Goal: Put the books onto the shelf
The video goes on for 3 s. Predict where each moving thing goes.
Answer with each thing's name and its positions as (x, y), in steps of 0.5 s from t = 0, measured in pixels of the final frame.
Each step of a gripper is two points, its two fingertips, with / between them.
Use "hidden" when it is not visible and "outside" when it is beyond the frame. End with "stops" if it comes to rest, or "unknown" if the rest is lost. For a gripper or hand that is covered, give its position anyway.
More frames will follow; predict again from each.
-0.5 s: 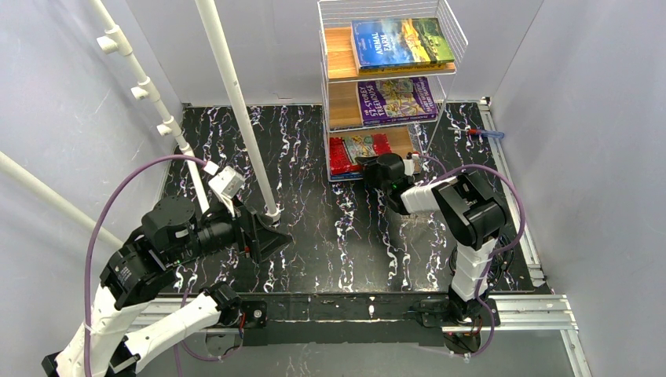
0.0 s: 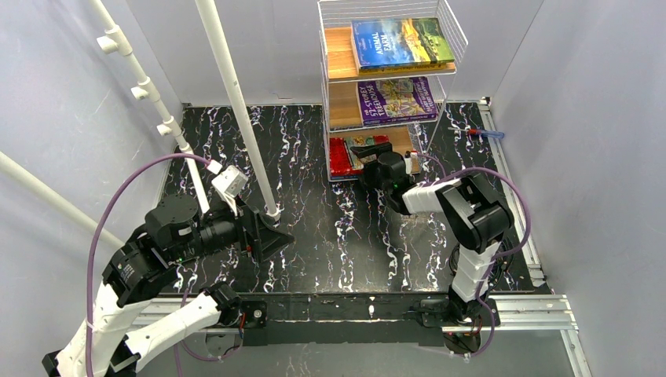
robot's right gripper: (353, 148)/(356, 170) (354, 162)/(360, 179) (358, 169)/(360, 174) (356, 168)/(358, 172) (355, 167)/(357, 172) (348, 161)/(355, 178) (385, 160)/(397, 175)

